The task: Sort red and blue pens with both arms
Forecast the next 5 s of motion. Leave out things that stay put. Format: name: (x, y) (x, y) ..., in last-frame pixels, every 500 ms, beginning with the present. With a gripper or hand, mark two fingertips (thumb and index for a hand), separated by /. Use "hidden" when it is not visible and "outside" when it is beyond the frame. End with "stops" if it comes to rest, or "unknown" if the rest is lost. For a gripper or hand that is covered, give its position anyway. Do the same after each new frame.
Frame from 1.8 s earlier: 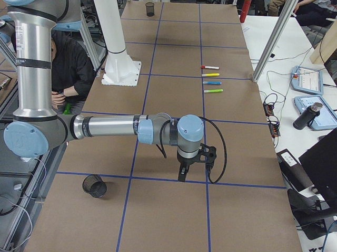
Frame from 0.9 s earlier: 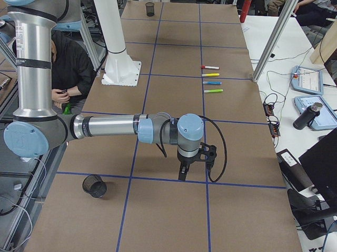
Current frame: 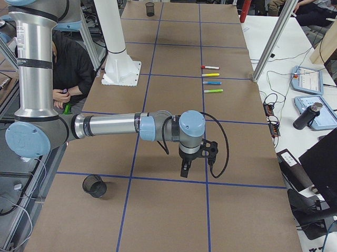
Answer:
robot's left gripper: outside outside (196, 0)/(194, 4) (205, 14)/(203, 17) (210, 24)/(208, 27) (210, 40)/(209, 45) (208, 54)/(208, 60) (207, 62)/(207, 68) (206, 65)/(206, 70) (204, 66)/(205, 71) (204, 67)/(204, 71)
robot's right gripper: (189, 156)/(185, 174) (194, 142)/(192, 160) (196, 133)/(197, 150) (205, 120)/(209, 135) (205, 118)/(209, 133) (208, 107)/(212, 121) (211, 93)/(213, 106) (210, 91)/(212, 103) stops

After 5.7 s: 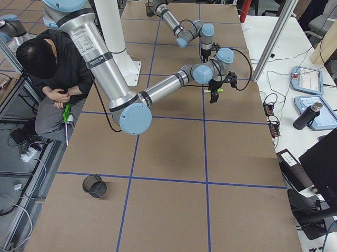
blue pen: hidden hidden hidden (212, 83) (212, 83) (212, 83) (212, 83) (212, 83) (212, 83) (212, 83) (214, 76)
robot's left gripper: (204, 68)/(204, 70) (205, 67)/(205, 69) (212, 58)/(212, 59) (215, 51)/(216, 52) (215, 50)/(215, 51) (210, 48)/(211, 49) (204, 43)/(204, 44) (203, 42)/(203, 43) (201, 40)/(201, 41) (201, 40)/(201, 41) (199, 38)/(199, 39)
robot's right gripper: (209, 91)/(211, 103) (210, 91)/(211, 103) (210, 87)/(212, 99) (210, 74)/(211, 84) (212, 73)/(213, 81) (211, 75)/(212, 82) (209, 76)/(210, 83) (207, 80)/(208, 86) (207, 81)/(207, 86) (206, 83)/(207, 85) (209, 77)/(209, 78)

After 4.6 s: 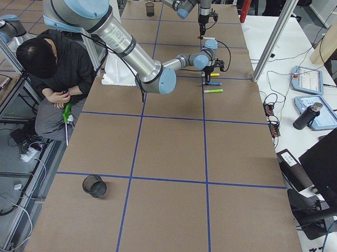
blue pen: (212, 83) (215, 74) (215, 86) (216, 101) (204, 121) (192, 141) (182, 154) (177, 153) (174, 151) (175, 150) (176, 149)
white pen with red cap: (206, 38) (204, 35) (200, 22) (196, 8) hidden hidden hidden hidden hidden hidden hidden
robot's left gripper: (200, 40)/(201, 40) (198, 37)/(199, 38) (193, 25)/(193, 26) (191, 11)/(190, 12) outside/(185, 0) outside outside outside outside outside outside
robot's right gripper: (207, 83)/(207, 85) (209, 74)/(209, 76) (206, 80)/(206, 82) (208, 101)/(209, 103) (203, 131)/(204, 133) (187, 149)/(188, 152) (170, 154)/(171, 157) (165, 152)/(166, 155) (166, 150)/(166, 153) (167, 149)/(168, 152) (168, 148)/(169, 151)

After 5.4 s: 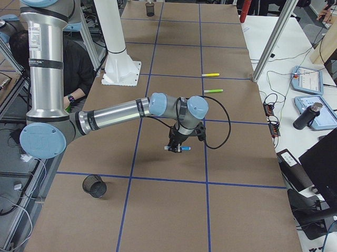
blue pen: (177, 148) (176, 148) (175, 149) (160, 155) (142, 162) (117, 167) (91, 172) (77, 176) (78, 179) (83, 182) (89, 185)
hand on the right: (61, 103)/(60, 110) (62, 106)/(61, 112) (63, 109)/(61, 114) (63, 110)/(61, 115) (63, 110)/(62, 115) (62, 110)/(62, 117) (61, 111)/(63, 118) stops
robot's left gripper: outside/(145, 0) (143, 0)/(146, 1) outside outside outside outside outside outside outside stops
robot's right gripper: (169, 147)/(170, 150) (170, 146)/(170, 149) (167, 147)/(167, 150) (156, 147)/(156, 150) (135, 156)/(134, 159) (104, 166)/(103, 170) (82, 167)/(80, 171) (71, 168)/(69, 171) (73, 170)/(70, 173) (83, 172)/(75, 183) (103, 178)/(91, 197)

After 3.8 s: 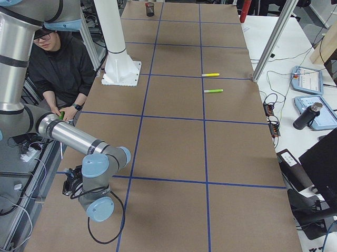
blue pen: (75, 177) (81, 180) (86, 183) (92, 186) stops
robot's right gripper: (71, 169)/(69, 173) (78, 172)/(74, 178) (91, 174)/(80, 191) (124, 183)/(114, 204) (164, 181)/(161, 203) (192, 169)/(193, 189) (201, 166)/(201, 186) (205, 148)/(204, 166) (197, 142)/(195, 159) (188, 150)/(186, 167) (184, 154)/(181, 171)

